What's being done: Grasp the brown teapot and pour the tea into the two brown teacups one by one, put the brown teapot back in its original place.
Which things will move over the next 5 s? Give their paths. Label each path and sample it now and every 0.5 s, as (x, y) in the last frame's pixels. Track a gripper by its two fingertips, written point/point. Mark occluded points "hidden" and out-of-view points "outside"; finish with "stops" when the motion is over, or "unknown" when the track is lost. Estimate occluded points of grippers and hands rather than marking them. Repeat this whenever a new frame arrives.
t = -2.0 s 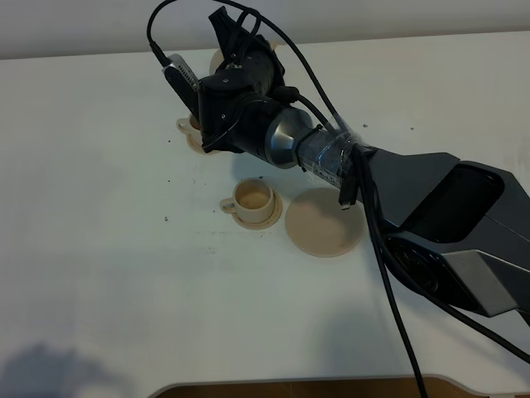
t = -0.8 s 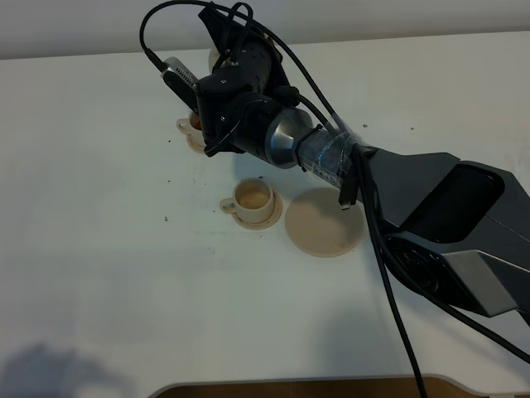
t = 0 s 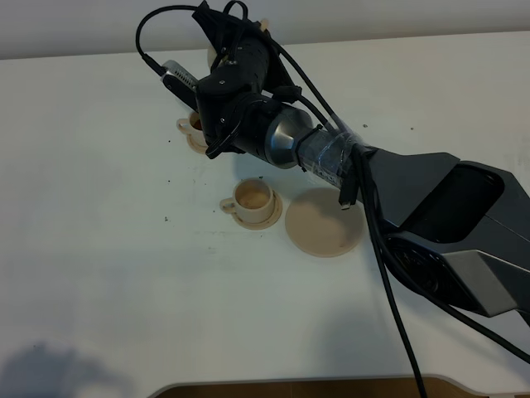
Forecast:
brown teapot: (238, 62) (239, 72) (239, 82) (236, 78) (248, 107) (265, 136) (261, 85) (304, 143) (324, 195) (314, 176) (308, 164)
black robot gripper: (265, 36)/(256, 31) (267, 53)/(259, 46) (269, 70)/(263, 61) (268, 79)/(265, 68) (280, 119)/(283, 109) (294, 150)/(300, 141) (295, 105)/(301, 95) (340, 163)/(347, 153) (362, 208)/(364, 197) (351, 177)/(350, 166) (345, 159)/(342, 148)

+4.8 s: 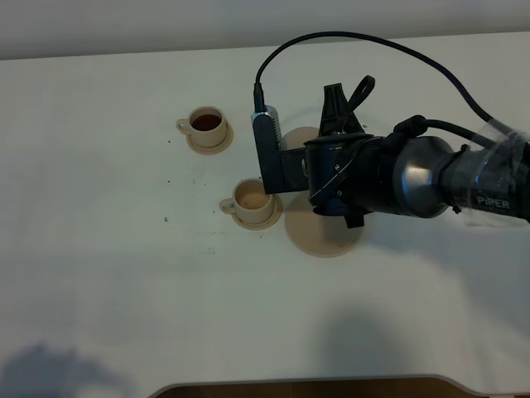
brown teapot: (310, 163) (304, 164) (296, 164) (290, 155) (286, 149) (281, 146) (279, 144) (276, 140) (273, 136) (270, 132) (269, 130)
black robot gripper: (347, 160)/(344, 149) (340, 157)/(336, 147) (331, 152)/(325, 142) (325, 139)/(318, 130) (320, 130)/(312, 122) (315, 125)/(306, 117) (311, 121)/(303, 113) (307, 115)/(298, 108) (302, 108)/(293, 102) (298, 102)/(288, 97) (296, 99)/(285, 95)

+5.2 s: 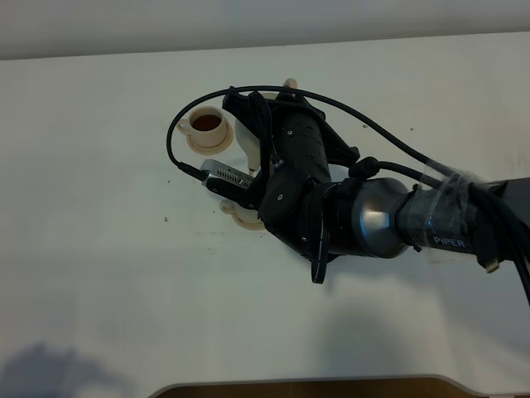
brown teapot: (268, 129) (270, 131) (272, 131) (272, 131) (272, 131) (275, 136) (280, 143) (291, 149) (296, 187) (255, 226) (269, 220)
black robot gripper: (295, 98)/(284, 95) (295, 96)/(284, 94) (296, 95)/(285, 93) (296, 95)/(285, 93) (296, 95)/(285, 93) (301, 104)/(291, 100) (311, 119)/(302, 112) (328, 143)/(324, 133) (333, 200)/(336, 189) (288, 245)/(294, 235) (301, 240)/(308, 231)

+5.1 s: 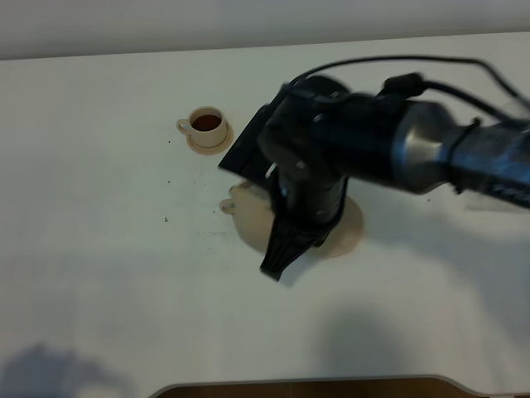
brown teapot: (272, 218) (311, 204) (332, 210) stops
black robot gripper: (305, 238)/(312, 229) (342, 225)/(349, 217) (357, 235)/(364, 227) (355, 236)/(363, 229) (351, 241)/(371, 224) (368, 256)/(399, 233) (445, 306)/(470, 282) (523, 363)/(528, 338) outside outside outside

